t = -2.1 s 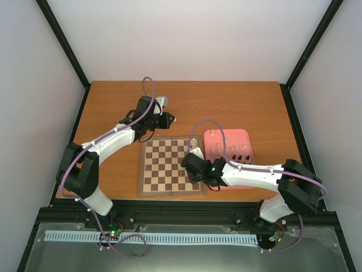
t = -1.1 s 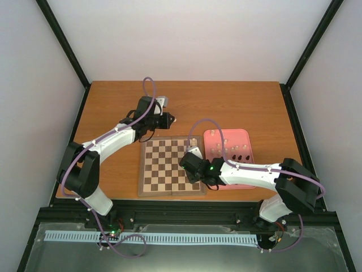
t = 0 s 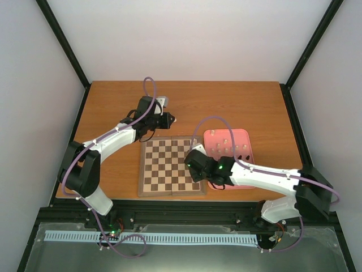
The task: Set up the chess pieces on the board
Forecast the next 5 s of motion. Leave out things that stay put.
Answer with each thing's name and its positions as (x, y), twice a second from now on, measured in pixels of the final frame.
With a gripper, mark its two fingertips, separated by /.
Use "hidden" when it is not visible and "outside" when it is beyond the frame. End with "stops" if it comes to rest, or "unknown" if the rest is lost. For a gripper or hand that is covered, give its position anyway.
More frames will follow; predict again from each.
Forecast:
robot's right gripper: (191, 168)/(201, 164) (209, 139)/(219, 138) (209, 129)/(218, 127) (209, 127)/(217, 126) (210, 130)/(216, 129) (212, 131)/(214, 130) (206, 125)/(209, 124) (199, 154)/(202, 152) (200, 174)/(202, 173) (195, 176)/(197, 174) (194, 176)/(197, 175)

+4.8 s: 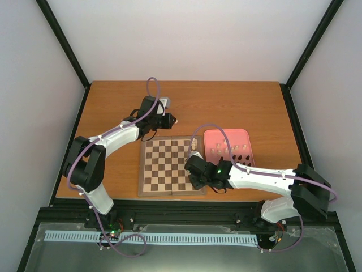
robot's left gripper: (174, 120)/(176, 120) (174, 120)/(176, 120) (174, 120)/(176, 120) (174, 120)/(176, 120) (174, 120)/(176, 120) (174, 120)/(176, 120) (173, 121)/(175, 121) (186, 135)/(188, 136) (179, 167)/(181, 168) (188, 185)/(190, 186) (192, 187)/(193, 189)
robot's right gripper: (194, 176)/(197, 174) (194, 176)/(196, 175) (193, 177)/(196, 175) (193, 177)/(196, 175) (192, 178)/(196, 176) (192, 180)/(198, 175) (193, 170)/(208, 162) (211, 163)/(231, 159) (217, 162)/(240, 160) stops

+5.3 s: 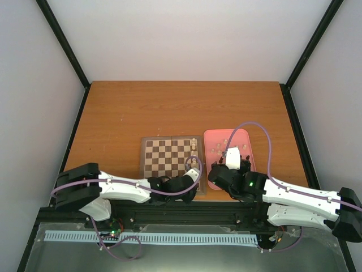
robot's left gripper: (195, 185)/(197, 187) (196, 183)/(198, 185) (194, 184)/(196, 185) (196, 184)/(198, 185) (195, 184)/(197, 186) (195, 184)/(197, 186) (191, 184)/(198, 190) (192, 184)/(201, 192) (194, 184)/(203, 193) stops

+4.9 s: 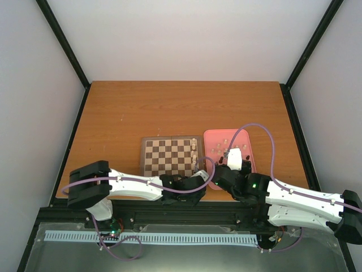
robot's left gripper: (194, 185)/(203, 194) (194, 186)/(204, 195) (196, 185)/(206, 194) (192, 181)/(203, 191) (184, 177)/(196, 187) (185, 181)/(196, 190) (186, 185)/(196, 195) (188, 184)/(198, 194) (188, 183)/(199, 193) stops

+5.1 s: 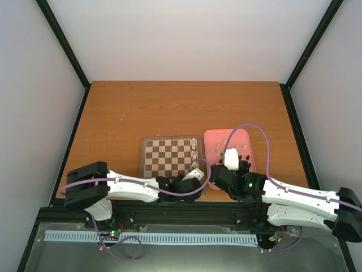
robot's left gripper: (188, 181)/(199, 190) (187, 179)/(198, 188) (187, 179)/(198, 188) (185, 177)/(198, 188) (180, 140)/(197, 149) (144, 95)/(161, 96) (141, 92)/(158, 93) (144, 97)/(160, 98) stops
robot's right gripper: (215, 164)/(238, 161) (215, 164)/(237, 161) (215, 164)/(237, 161) (215, 164)/(237, 160) (212, 149)/(235, 147) (223, 122)/(242, 124) (223, 131)/(231, 131) (222, 138)/(228, 138) (224, 139)/(228, 139) stops

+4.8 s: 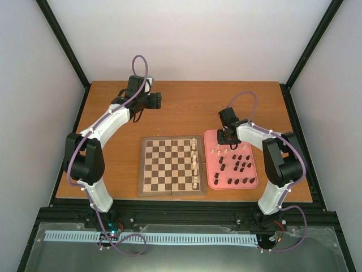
robot's right gripper: (224, 140)/(227, 140) (226, 139)/(227, 139) (206, 122)/(207, 121) (187, 135)/(188, 134) (183, 138)/(184, 138) (184, 141)/(185, 140) (185, 141)/(186, 140) (180, 142)/(187, 139) (184, 128)/(193, 124) (217, 141)/(225, 140) (214, 144)/(221, 143)

